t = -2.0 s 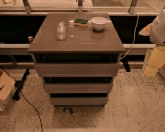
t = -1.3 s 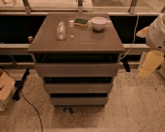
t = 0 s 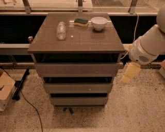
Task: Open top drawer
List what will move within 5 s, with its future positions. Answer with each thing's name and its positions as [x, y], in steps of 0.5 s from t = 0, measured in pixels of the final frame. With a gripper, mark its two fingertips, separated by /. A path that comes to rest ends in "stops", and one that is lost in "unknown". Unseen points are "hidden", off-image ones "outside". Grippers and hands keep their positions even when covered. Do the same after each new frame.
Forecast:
robot gripper with yellow fingers: [122, 83]/[125, 48] [121, 84]/[124, 49] [118, 85]/[122, 49] [115, 84]/[120, 51] [111, 85]/[118, 53] [108, 85]/[114, 55] [105, 85]/[111, 57] [102, 83]/[108, 57] [99, 80]/[105, 57] [96, 80]/[102, 59] [95, 78]/[100, 63]

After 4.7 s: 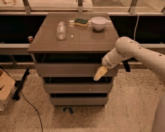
grey top drawer: [77, 64] [77, 65] [77, 67] [77, 69] [77, 69] [77, 69] [77, 69] [77, 70] stops
robot gripper with yellow fingers: [95, 79]/[102, 59] [95, 77]/[99, 65] [96, 77]/[98, 69] [96, 78]/[98, 71] [97, 81]/[98, 71] [100, 92]/[104, 68] [100, 92]/[103, 68] [100, 89]/[102, 72] [101, 84]/[102, 76] [101, 84]/[102, 76] [101, 89]/[103, 74]

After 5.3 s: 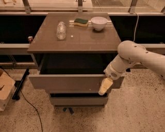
grey top drawer: [77, 71] [77, 71] [77, 71] [77, 71] [77, 72] [76, 74] [76, 76] [76, 77] stops
robot gripper with yellow fingers: [101, 94]/[104, 71] [100, 93]/[102, 69] [99, 92]/[102, 70] [99, 90]/[101, 73] [100, 88]/[101, 76] [101, 87]/[101, 82] [102, 91]/[103, 86] [103, 95]/[103, 89] [104, 99]/[105, 88] [105, 102]/[107, 86] [106, 106]/[109, 83]

